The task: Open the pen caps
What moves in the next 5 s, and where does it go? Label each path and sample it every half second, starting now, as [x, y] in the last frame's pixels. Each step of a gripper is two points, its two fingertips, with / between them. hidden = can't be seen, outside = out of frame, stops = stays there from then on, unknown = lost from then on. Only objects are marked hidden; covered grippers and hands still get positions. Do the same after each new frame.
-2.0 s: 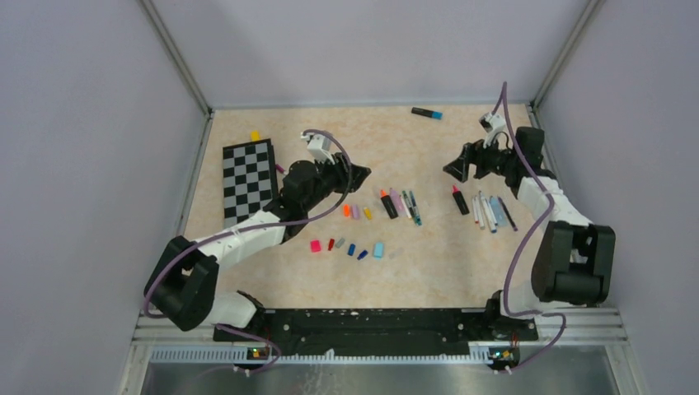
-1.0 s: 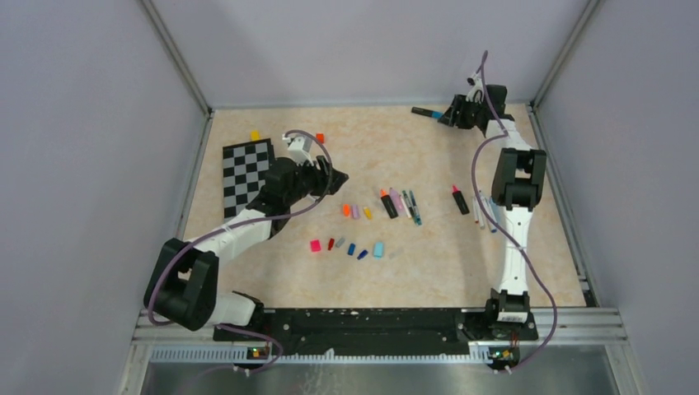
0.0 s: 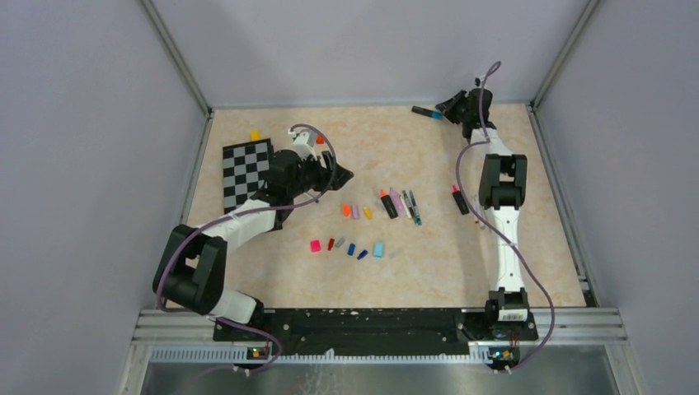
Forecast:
black highlighter with blue tip: [424, 111] [421, 112] [419, 113] [416, 113] [414, 115] [417, 122] [422, 145] [428, 170] [429, 176] [428, 178] [425, 184]
bright blue highlighter cap: [437, 116] [429, 121] [424, 122] [419, 122] [418, 124] [421, 133] [427, 156] [432, 180] [434, 185] [434, 188] [432, 195]
robot's left gripper: [337, 173]/[352, 173] [337, 173]/[352, 173] [335, 172]/[350, 172] [332, 171]/[348, 171] [328, 174]/[344, 174] [325, 177]/[340, 177] [322, 180]/[336, 181] [321, 181]/[335, 182] [320, 181]/[335, 182] [325, 187]/[340, 187] [348, 194]/[357, 192]
robot's right gripper: [436, 107]/[436, 108] [427, 114]/[427, 115] [423, 114]/[426, 117] [413, 114]/[419, 118] [412, 119]/[417, 119] [415, 128]/[420, 127] [425, 174]/[432, 173] [424, 176]/[435, 173] [424, 180]/[433, 177] [427, 177]/[432, 174] [424, 187]/[429, 185]

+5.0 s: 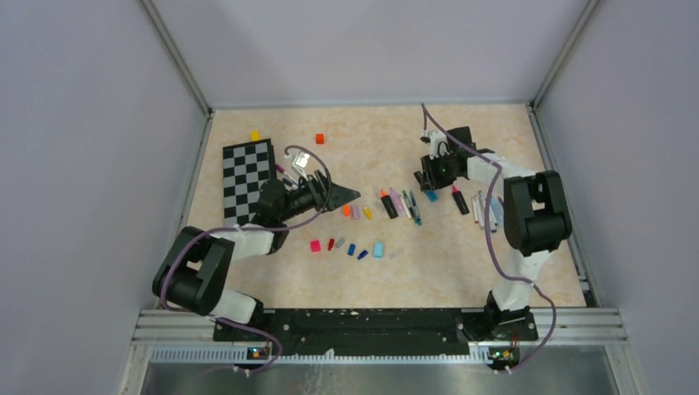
black highlighter with blue tip: [425, 184] [412, 179] [401, 183] [397, 183] [389, 183] [377, 186] [376, 194] [376, 194] [372, 190] [322, 142] [321, 161]
bright blue highlighter cap: [431, 195] [419, 193] [410, 197] [405, 199] [397, 196] [384, 196] [382, 204] [381, 204] [381, 205] [379, 223] hidden
robot's left gripper: [351, 195]/[359, 193] [374, 184]/[386, 178] [386, 177]/[398, 170] [395, 178]/[398, 176] [391, 177]/[393, 177] [380, 175]/[380, 176] [379, 182]/[380, 183] [379, 181]/[380, 182] [377, 181]/[377, 182] [318, 132]/[319, 133] [317, 155]/[318, 156]
robot's right gripper: [423, 188]/[428, 186] [410, 184]/[414, 182] [399, 187]/[403, 185] [394, 189]/[397, 186] [389, 202]/[398, 190] [391, 215]/[393, 196] [380, 216]/[378, 206] [377, 211]/[375, 206] [376, 211]/[375, 210] [377, 229]/[377, 228] [378, 219]/[378, 218]

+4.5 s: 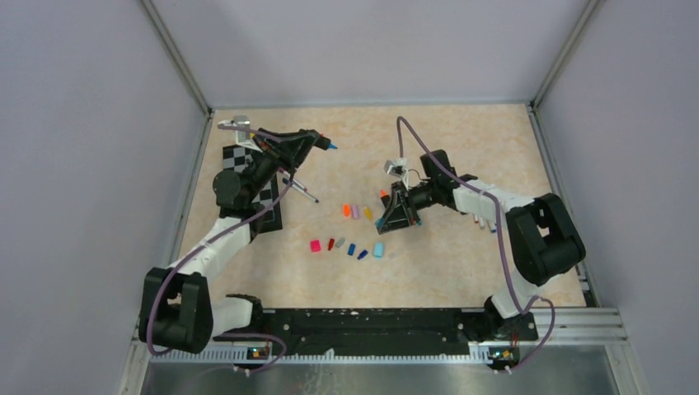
black highlighter with blue tip: [321, 141] [321, 162] [321, 183] [320, 192] [320, 192] [320, 195] [326, 203] [348, 210] [355, 209] [361, 207] [368, 201]
bright blue highlighter cap: [379, 224] hidden hidden hidden [363, 181] stops
robot's left gripper: [317, 131]/[318, 132] [317, 158]/[318, 158] [319, 174]/[319, 175] [318, 182]/[319, 182] [318, 182]/[319, 183] [318, 184]/[319, 184] [325, 192]/[326, 192] [349, 198]/[350, 199] [366, 199]/[366, 199] stops
robot's right gripper: [377, 230]/[377, 229] [378, 217]/[378, 216] [374, 188]/[375, 187] [367, 180]/[368, 179] [359, 182]/[364, 177] [360, 176]/[367, 167] [371, 199]/[374, 185] [378, 214]/[379, 199] [374, 216]/[374, 204] [365, 219]/[365, 216] [364, 216]/[364, 215]

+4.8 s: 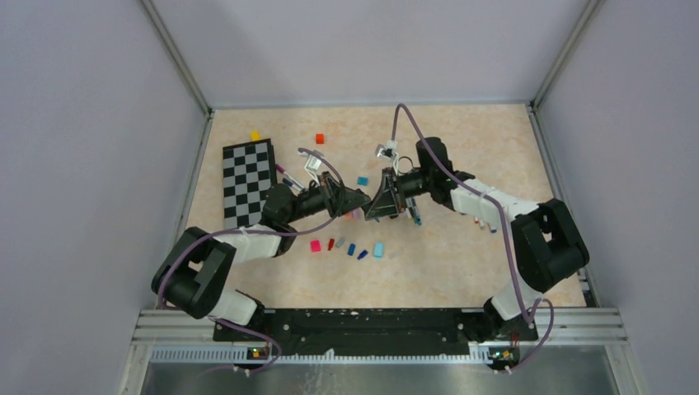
black highlighter with blue tip: [364, 206] [378, 191] [392, 175] [405, 162] [407, 162] [407, 167] stops
robot's left gripper: [370, 197]/[371, 198] [349, 173]/[363, 184] [309, 174]/[333, 179] [300, 182]/[325, 183] [299, 183]/[324, 184] [302, 188]/[326, 186] [302, 194]/[325, 183] [300, 195]/[318, 185] [302, 199]/[313, 193] [304, 197]/[309, 195] [303, 199]/[305, 198]
robot's right gripper: [364, 216]/[364, 215] [365, 216]/[365, 215] [392, 178]/[393, 177] [407, 173]/[409, 172] [409, 171]/[414, 168] [415, 162]/[423, 157] [420, 178]/[430, 168] [418, 182]/[426, 172] stops

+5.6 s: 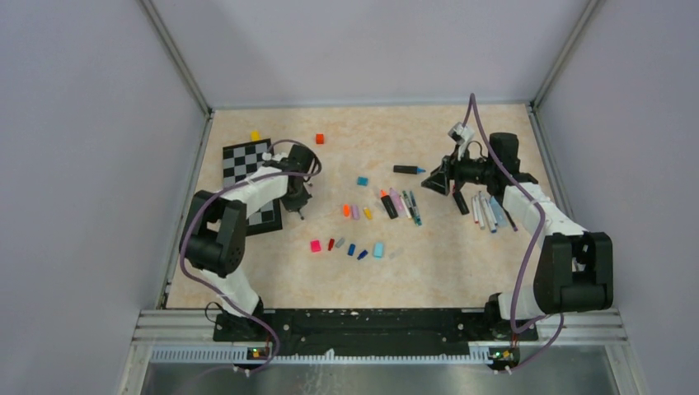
thin white pen: [295, 199] [314, 188] [355, 181] [373, 180] [378, 180] [382, 182] [384, 194] [382, 203] [380, 205] [379, 207] [387, 211]
small dark blue pen cap: hidden [311, 168] [354, 157] [372, 156] [375, 156] [378, 158] [377, 171] [374, 180] [374, 181] [355, 153] [321, 118]
robot's left gripper: [297, 208]/[297, 208] [320, 195]/[320, 195] [358, 187]/[359, 187] [376, 189]/[376, 189] [383, 189]/[383, 189] [383, 188]/[384, 189] [352, 171]/[370, 188] [368, 176]/[379, 182] [378, 177]/[379, 178] [364, 151]/[365, 152] [313, 100]/[315, 100]
robot's right gripper: [423, 182]/[431, 174] [418, 191]/[423, 181] [396, 181]/[398, 170] [383, 176]/[384, 170] [376, 176]/[377, 172] [373, 177]/[373, 177] [375, 193]/[375, 193] [372, 204]/[372, 203] [371, 205]/[371, 205] [370, 201]/[370, 201] [375, 218]/[375, 218]

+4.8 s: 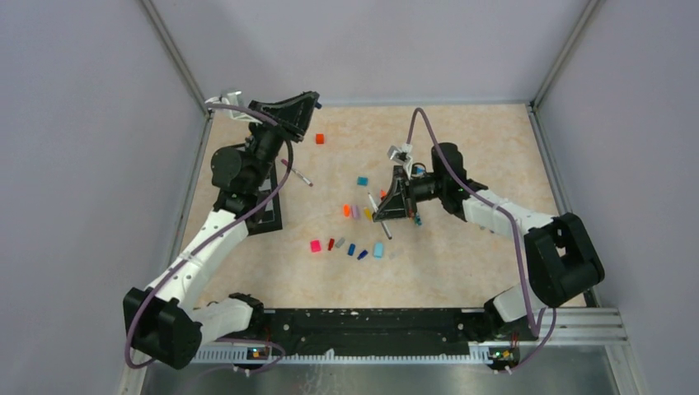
thin white pen: [380, 216] [402, 201] [412, 196] [414, 196] [416, 196] [418, 196] [421, 195] [424, 195] [426, 195] stops
small dark blue pen cap: [318, 105] [327, 144] [345, 166] [353, 167] [361, 168] [368, 169] stops
robot's left gripper: [314, 91]/[315, 92] [325, 132]/[327, 132] [346, 156]/[347, 156] [366, 170]/[367, 169] [365, 167]/[367, 166] [367, 166]/[369, 165] [367, 169]/[370, 168] [367, 170]/[371, 167] [363, 171]/[369, 167] [358, 172]/[370, 165] [354, 169]/[375, 157]
robot's right gripper: [372, 217]/[372, 217] [393, 201]/[393, 200] [404, 194]/[404, 194] [407, 195]/[407, 194] [410, 196]/[410, 195] [411, 196]/[411, 195] [413, 195]/[414, 195] [417, 193]/[417, 193] [421, 193]/[421, 193] stops

